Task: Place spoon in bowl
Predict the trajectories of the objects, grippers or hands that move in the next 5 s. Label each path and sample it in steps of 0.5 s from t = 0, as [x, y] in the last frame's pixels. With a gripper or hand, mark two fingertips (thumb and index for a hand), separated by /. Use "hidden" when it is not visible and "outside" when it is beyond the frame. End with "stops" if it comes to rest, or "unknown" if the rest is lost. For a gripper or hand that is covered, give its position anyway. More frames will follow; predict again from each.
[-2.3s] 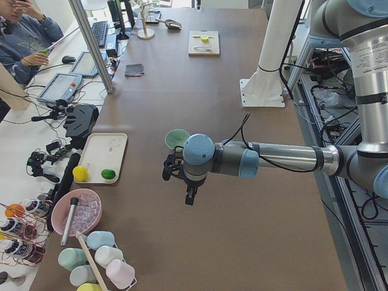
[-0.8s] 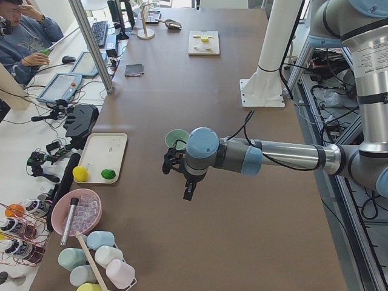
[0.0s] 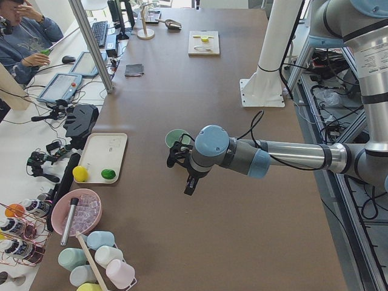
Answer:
green bowl: [178, 140] [178, 140] [178, 140] [178, 140] [178, 140] [178, 140] [178, 140] [178, 140] [178, 140] [178, 136] [185, 119]
robot's left gripper: [187, 190]/[195, 169] [187, 188]/[194, 167] [186, 184]/[193, 164] [180, 168]/[186, 150] [175, 159]/[181, 143] [173, 157]/[180, 143] [172, 154]/[178, 142] [173, 153]/[177, 146] [173, 154]/[176, 148] [174, 147]/[174, 146] [176, 124]/[176, 123]
robot's right gripper: [197, 11]/[197, 6] [197, 11]/[196, 6] [196, 11]/[195, 7] [197, 14]/[195, 11] [196, 24]/[194, 21] [195, 32]/[193, 29] [196, 35]/[193, 31] [196, 35]/[194, 32] [196, 35]/[194, 31] [195, 35]/[194, 31] [195, 38]/[195, 34]

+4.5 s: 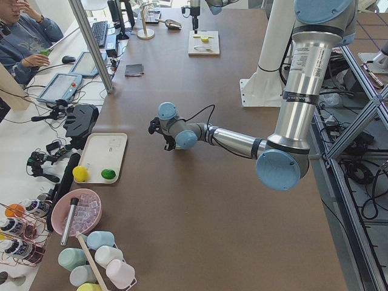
green bowl: [178, 138] [185, 120] [192, 103] [199, 85] stops
hand on the left: [18, 8]/[15, 2] [18, 10]/[15, 4] [18, 11]/[14, 5] [18, 11]/[14, 7] [19, 10]/[16, 5] [21, 9]/[18, 3] [21, 10]/[19, 4] [21, 10]/[19, 4] [22, 12]/[20, 7] stops
robot's left gripper: [174, 148]/[174, 147] [175, 126]/[175, 125] [189, 104]/[189, 104] [197, 94]/[198, 94] [198, 93]/[198, 93] [199, 94]/[199, 93] [201, 94]/[201, 94] [198, 96]/[199, 93] [198, 97]/[200, 86] [196, 95]/[198, 84] [191, 103]/[196, 91]
robot's right gripper: [195, 35]/[194, 31] [195, 37]/[195, 33] [197, 42]/[198, 37] [198, 45]/[200, 40] [197, 47]/[199, 42] [198, 48]/[199, 44] [198, 49]/[200, 45] [199, 49]/[200, 46] [200, 49]/[201, 47] [200, 49]/[200, 48] [197, 49]/[197, 48]

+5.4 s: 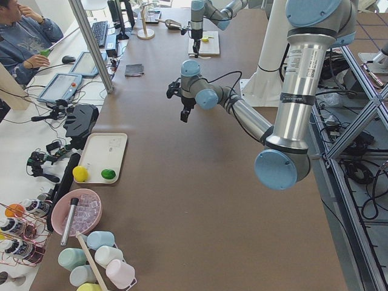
white spoon: [202, 57] [200, 67] [199, 77] [197, 86] stops
hand on the left: [21, 12]/[18, 5] [21, 12]/[18, 5] [21, 12]/[18, 5] [21, 12]/[18, 6] [22, 14]/[19, 10] [27, 19]/[24, 16] [38, 29]/[35, 26] [49, 39]/[46, 36] [52, 42]/[49, 39] stops
robot's left gripper: [184, 124]/[191, 112] [177, 144]/[186, 130] [176, 145]/[185, 131] [176, 145]/[185, 131] [169, 155]/[179, 140] [159, 186]/[171, 169] [160, 192]/[170, 173] [168, 184]/[175, 164] [164, 188]/[172, 168] stops
robot's right gripper: [196, 60]/[196, 59] [194, 77]/[195, 76] [195, 82]/[195, 81] [190, 76]/[194, 71] [190, 49]/[193, 44] [189, 30]/[189, 25] [189, 19]/[188, 14] [188, 16]/[187, 11] stops

